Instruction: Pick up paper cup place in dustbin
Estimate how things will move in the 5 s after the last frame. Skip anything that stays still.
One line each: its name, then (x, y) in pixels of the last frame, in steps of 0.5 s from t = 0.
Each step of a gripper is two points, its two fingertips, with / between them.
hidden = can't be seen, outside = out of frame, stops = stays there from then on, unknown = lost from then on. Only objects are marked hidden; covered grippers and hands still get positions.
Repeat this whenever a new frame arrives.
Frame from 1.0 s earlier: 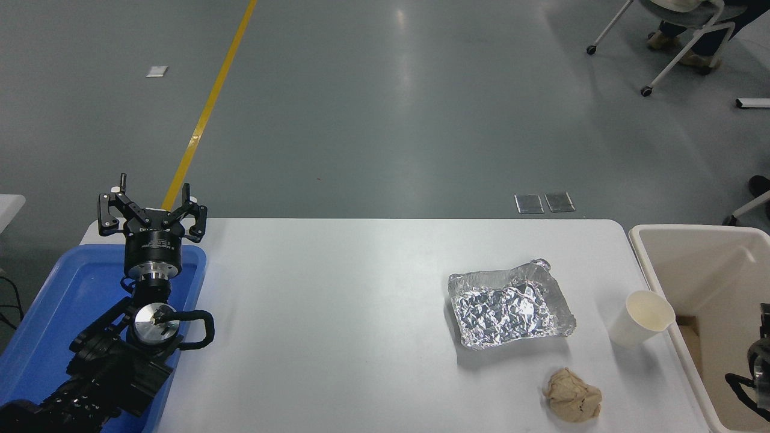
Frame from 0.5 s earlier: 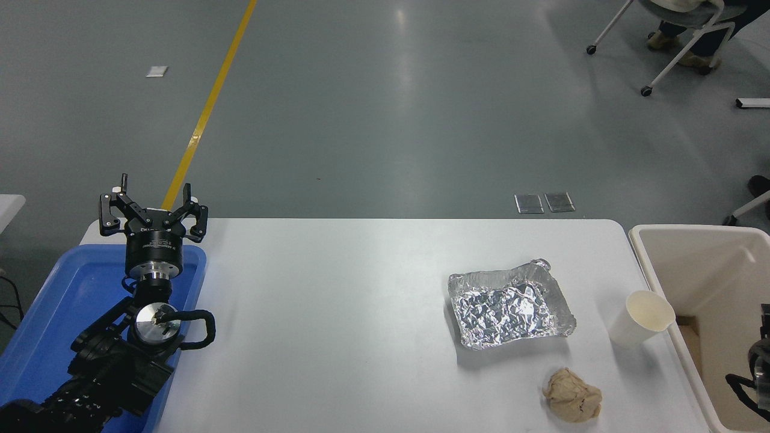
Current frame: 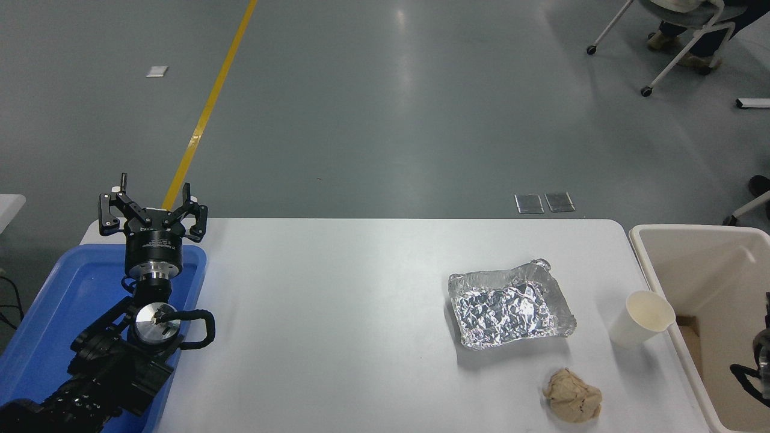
robot's right gripper: outside outside (726, 188)/(757, 232) (601, 208)/(657, 226) (574, 218)/(642, 226) (573, 241)/(637, 260) (603, 277)/(660, 298) (639, 290)/(693, 312) (653, 310)/(707, 332) (660, 331)/(660, 331) (663, 318)/(663, 318)

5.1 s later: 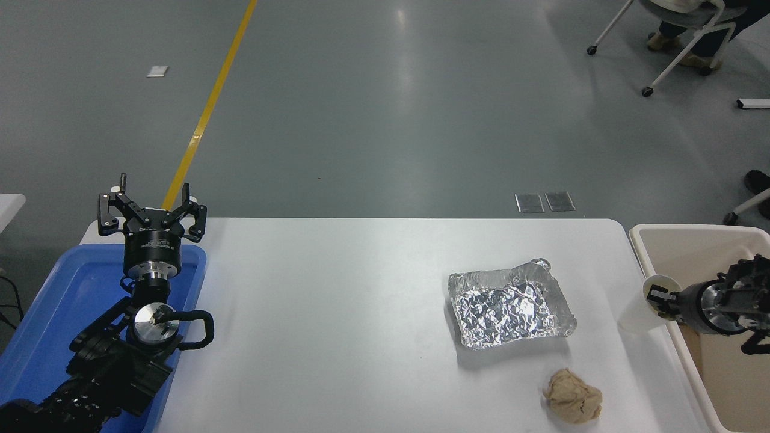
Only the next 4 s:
white paper cup: (648, 304) (651, 267) (642, 236) (656, 223) (688, 222) (712, 239) (728, 272) (731, 304) hidden
robot's right gripper: (668, 312)/(668, 312) (670, 281)/(670, 281) (656, 236)/(656, 236) (662, 236)/(662, 236) (707, 243)/(707, 243) (737, 249)/(737, 249) (738, 291)/(738, 291) (730, 300)/outside (726, 276)/(767, 316)

